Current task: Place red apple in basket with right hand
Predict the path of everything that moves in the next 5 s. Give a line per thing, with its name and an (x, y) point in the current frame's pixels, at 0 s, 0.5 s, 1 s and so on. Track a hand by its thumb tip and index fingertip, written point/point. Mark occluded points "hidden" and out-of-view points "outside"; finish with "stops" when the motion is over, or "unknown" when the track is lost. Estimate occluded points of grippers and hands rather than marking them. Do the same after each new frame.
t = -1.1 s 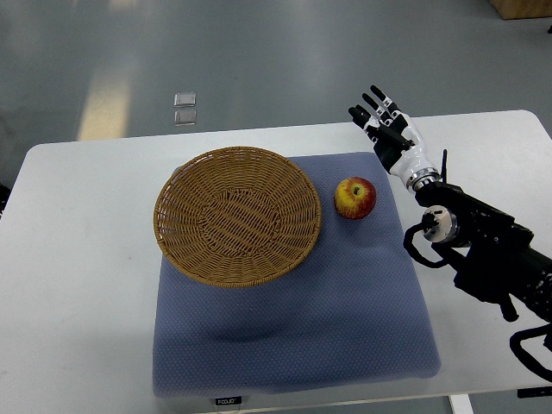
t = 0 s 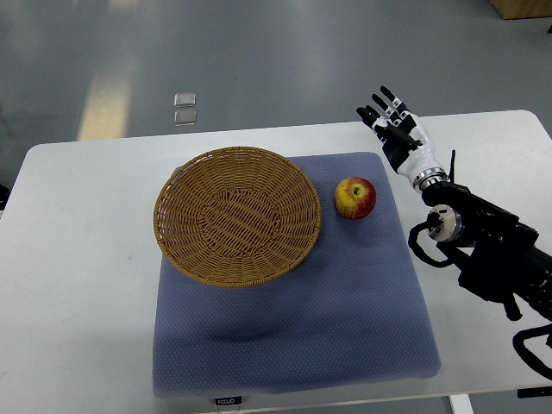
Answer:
red apple: (355, 198) (355, 198) (355, 198) (355, 198) (355, 198) (355, 198) (355, 199) (356, 192) (342, 169) (294, 159) (250, 182)
white and black robot hand: (359, 110)/(382, 87) (360, 100)/(385, 78) (367, 99)/(385, 62) (357, 149)/(346, 92) (363, 198)/(324, 147) (372, 215)/(329, 171) (366, 222)/(327, 184) (366, 212)/(332, 181) (352, 190)/(319, 157) (305, 180)/(270, 147) (262, 202)/(226, 170)

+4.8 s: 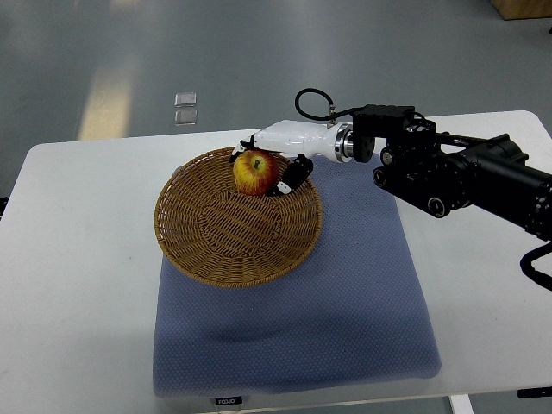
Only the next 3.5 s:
red apple: (255, 173) (243, 194) (234, 209) (231, 214) stops
white and black robot hand: (267, 193)/(231, 160) (256, 214)/(219, 181) (249, 228)/(207, 192) (256, 213)/(215, 168) (271, 171)/(251, 119) (286, 129)/(287, 71) (316, 106)/(332, 63) (331, 109)/(352, 75)

